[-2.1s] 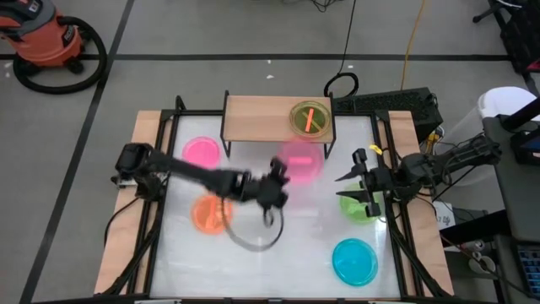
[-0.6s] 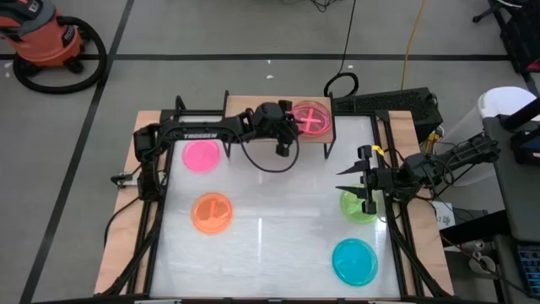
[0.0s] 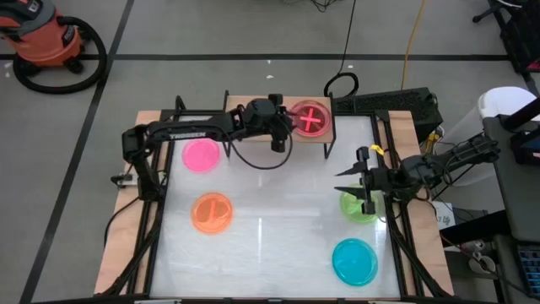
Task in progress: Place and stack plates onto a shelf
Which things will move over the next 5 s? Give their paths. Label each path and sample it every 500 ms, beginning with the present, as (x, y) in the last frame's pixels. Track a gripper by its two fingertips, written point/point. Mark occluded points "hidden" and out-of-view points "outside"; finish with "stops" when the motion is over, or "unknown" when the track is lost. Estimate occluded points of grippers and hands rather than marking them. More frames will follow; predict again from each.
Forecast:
green plate: (360, 204) (360, 204) (360, 204) (360, 204) (360, 204) (359, 204) (359, 201) (362, 197) (363, 195) stops
robot's left gripper: (296, 114)/(296, 125) (285, 129)/(286, 141) (263, 140)/(266, 151) (259, 139)/(262, 149) (260, 144)/(263, 155) (260, 148)/(263, 158) stops
robot's right gripper: (336, 187)/(335, 176) (333, 183)/(333, 174) (325, 183)/(326, 173) (320, 192)/(321, 184) (349, 212)/(349, 205) (345, 219)/(346, 211) (347, 219)/(349, 211) (351, 213)/(351, 210) (352, 211)/(352, 211) (358, 216)/(359, 210) (362, 213)/(365, 206)

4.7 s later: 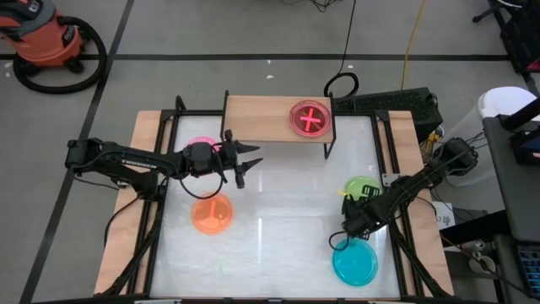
green plate: (364, 193) (363, 190) (362, 188) (362, 188) (362, 189) (362, 188) (361, 185) stops
robot's right gripper: (360, 215)/(361, 207) (364, 211)/(366, 205) (365, 207)/(365, 207) (357, 206)/(357, 206) (348, 211)/(348, 210) (352, 211)/(353, 203) (356, 203)/(357, 200) (356, 202)/(356, 202) (348, 206)/(348, 205) (355, 206)/(356, 197) (359, 200)/(360, 195)

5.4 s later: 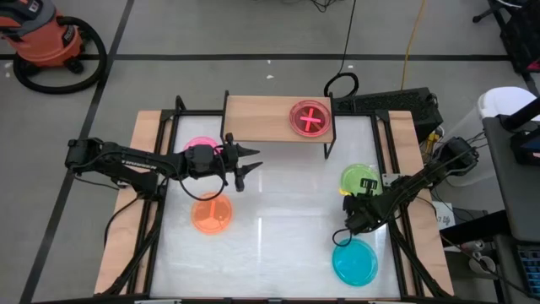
green plate: (360, 182) (342, 187) (317, 176) (280, 141) (268, 119) stops
robot's left gripper: (260, 152)/(263, 162) (260, 152)/(263, 162) (251, 148)/(254, 159) (230, 143)/(234, 154) (227, 142)/(230, 153) (226, 140)/(230, 150) (226, 140)/(230, 150) (223, 142)/(228, 152) (220, 155)/(224, 164) (209, 160)/(213, 168) (207, 160)/(212, 168)
robot's right gripper: (357, 199)/(357, 198) (349, 203)/(349, 203) (321, 203)/(321, 203) (284, 162)/(284, 162) (270, 132)/(270, 132) (261, 135)/(261, 135) (258, 135)/(259, 131) (275, 146)/(277, 134) (315, 168)/(318, 156) (320, 171)/(323, 159) (320, 171)/(323, 159)

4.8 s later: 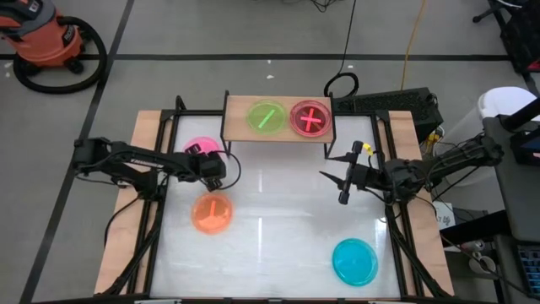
pink plate: (202, 155) (201, 153) (201, 151) (202, 155) (217, 166) (249, 168) (261, 133) (266, 117) stops
robot's left gripper: (209, 161)/(214, 169) (205, 159)/(210, 167) (208, 163)/(209, 166) (208, 167)/(208, 167) (217, 179)/(217, 180) (243, 182)/(243, 182) (257, 135)/(257, 135) (265, 125)/(265, 130) (253, 123)/(258, 133) (245, 147)/(248, 157) (245, 151)/(248, 162)
robot's right gripper: (320, 170)/(323, 158) (319, 172)/(322, 160) (319, 172)/(322, 160) (320, 168)/(324, 156) (320, 168)/(324, 156) (320, 168)/(324, 156) (320, 168)/(324, 156) (320, 168)/(324, 156) (324, 180)/(326, 167) (320, 220)/(318, 209) (338, 251)/(335, 241)

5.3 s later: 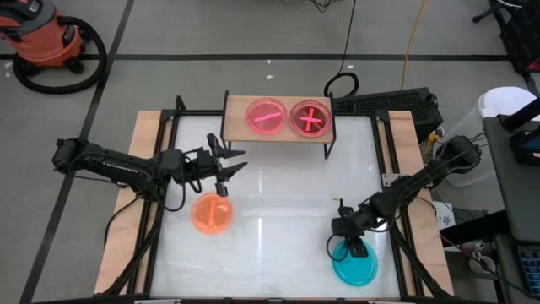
teal plate: (354, 262) (353, 264) (352, 267) (352, 268) (352, 268) (352, 268) (352, 269) (334, 257) (297, 185) (275, 135) (264, 105)
robot's right gripper: (341, 250)/(339, 240) (343, 245)/(342, 241) (342, 243)/(342, 243) (341, 246)/(340, 244) (345, 251)/(342, 244) (347, 253)/(345, 247) (347, 250)/(347, 249) (334, 238)/(334, 238) (309, 169)/(309, 169) (286, 113)/(286, 113) (280, 94)/(280, 94)

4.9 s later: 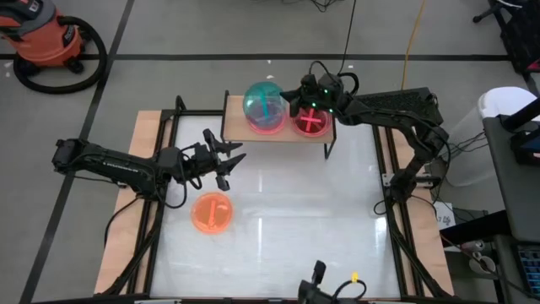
teal plate: (264, 104) (266, 111) (267, 117) stops
orange plate: (212, 213) (212, 213) (212, 213) (212, 213) (212, 213) (212, 213) (213, 213) (215, 212) (223, 193) (240, 139) (265, 117)
robot's left gripper: (243, 144)/(246, 154) (243, 144)/(246, 154) (246, 155)/(249, 165) (236, 198)/(234, 208) (220, 225)/(218, 234) (210, 231)/(209, 240) (211, 231)/(210, 238) (212, 235)/(212, 236) (218, 220)/(218, 220) (237, 157)/(237, 157) (265, 130)/(265, 130)
robot's right gripper: (279, 92)/(279, 92) (278, 97)/(280, 95) (292, 115)/(292, 107) (320, 160)/(320, 150) (319, 167)/(320, 157) (320, 166)/(320, 156) (319, 167)/(319, 157) (316, 169)/(317, 159) (317, 170)/(317, 160) stops

